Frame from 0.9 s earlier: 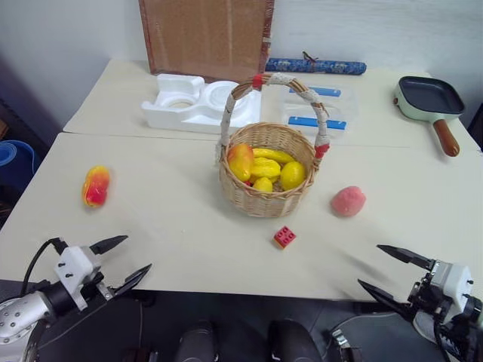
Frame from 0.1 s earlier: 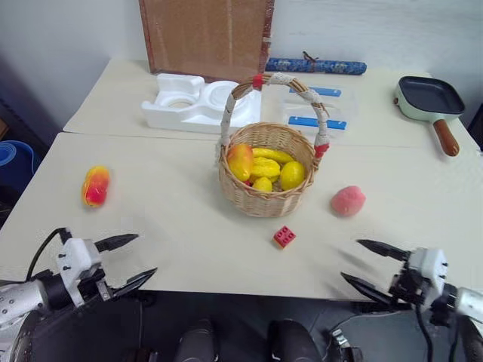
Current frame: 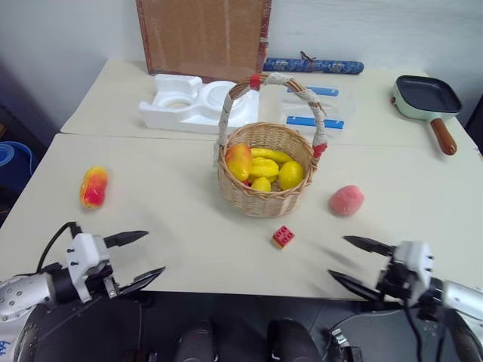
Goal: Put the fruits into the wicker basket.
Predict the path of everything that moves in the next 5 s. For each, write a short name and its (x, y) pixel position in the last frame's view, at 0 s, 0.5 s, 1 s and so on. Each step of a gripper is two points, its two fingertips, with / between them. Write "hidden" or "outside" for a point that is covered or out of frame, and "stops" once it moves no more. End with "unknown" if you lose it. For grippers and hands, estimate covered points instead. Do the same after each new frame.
red and yellow toy brick: (285, 237) (285, 236) (397, 239) (426, 231) (427, 226) stops
long red and yellow mango: (95, 186) (95, 186) (95, 186) (95, 186) (95, 186) (95, 186) (97, 178) (208, 154) (272, 174) (268, 177) (268, 177)
left gripper: (149, 232)/(166, 267) (189, 227)/(197, 267) (216, 218)/(223, 260) (181, 208)/(196, 242) (48, 243)/(83, 247) (43, 194)/(77, 190) (88, 174)/(105, 179) (202, 149)/(215, 166) (242, 135)/(254, 164) (188, 189)/(187, 234) (210, 194)/(211, 241)
right gripper: (343, 237)/(328, 270) (286, 226)/(275, 242) (385, 223)/(370, 231) (427, 197)/(400, 210) (360, 205)/(340, 238) (305, 205)/(291, 249) (300, 199)/(284, 243) (333, 203)/(307, 241) (394, 208)/(358, 238) (418, 216)/(383, 238) (349, 173)/(329, 186)

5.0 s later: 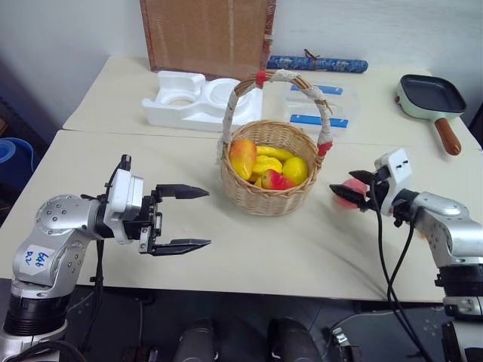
long red and yellow mango: (268, 177) (268, 177) (268, 177) (268, 177) (268, 177) (268, 177) (269, 178) (283, 181) (346, 183) (368, 170) (368, 170)
pink peach: (350, 194) (346, 207) (340, 203) (310, 175) (281, 162) (275, 161) (276, 162) (295, 166) (370, 173) (396, 170) (396, 170)
wicker basket with fruit: (269, 158) (269, 158) (269, 158) (269, 158) (269, 158) (269, 158) (270, 158) (289, 159) (367, 163) (393, 159) (393, 159)
left gripper: (210, 194)/(211, 241) (209, 191)/(212, 239) (209, 185)/(213, 232) (201, 177)/(208, 222) (200, 172)/(211, 215) (201, 170)/(211, 213) (202, 165)/(211, 209) (196, 155)/(207, 198) (217, 150)/(223, 192) (219, 152)/(224, 193) (171, 207)/(181, 239)
right gripper: (349, 173)/(329, 186) (345, 185)/(336, 194) (342, 176)/(322, 195) (317, 156)/(291, 181) (283, 131)/(255, 156) (329, 168)/(311, 195) (320, 135)/(310, 160) (306, 147)/(305, 153) (389, 152)/(386, 156) (411, 153)/(395, 159) (448, 197)/(419, 225)

